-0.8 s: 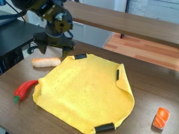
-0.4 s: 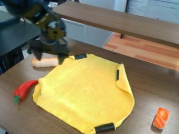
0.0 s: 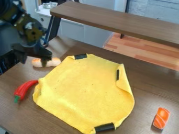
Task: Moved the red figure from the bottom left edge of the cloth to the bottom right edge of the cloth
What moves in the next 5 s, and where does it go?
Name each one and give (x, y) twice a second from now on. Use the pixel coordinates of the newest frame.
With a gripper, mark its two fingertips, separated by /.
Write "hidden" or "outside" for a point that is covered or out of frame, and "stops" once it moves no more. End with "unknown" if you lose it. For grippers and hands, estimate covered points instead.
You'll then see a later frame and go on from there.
red toy chili pepper: (24, 89) (24, 89) (24, 89) (24, 89) (26, 90) (27, 90) (27, 90) (27, 90) (27, 90) (26, 89) (28, 80)
black robot gripper: (23, 64)/(44, 67) (15, 73)/(35, 78) (6, 83)/(26, 89) (10, 88)/(29, 93) (19, 86)/(34, 89) (24, 78)/(34, 79) (20, 74)/(32, 74) (15, 81)/(32, 84) (15, 87)/(33, 90) (18, 89)/(32, 91) (22, 80)/(33, 82)

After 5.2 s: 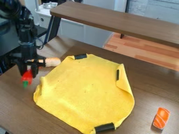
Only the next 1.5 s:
red toy chili pepper: (29, 75) (49, 80) (70, 94) (91, 108)
black robot gripper: (23, 76)/(34, 78) (43, 79)/(55, 82) (64, 92)/(76, 97) (85, 106)/(98, 111)

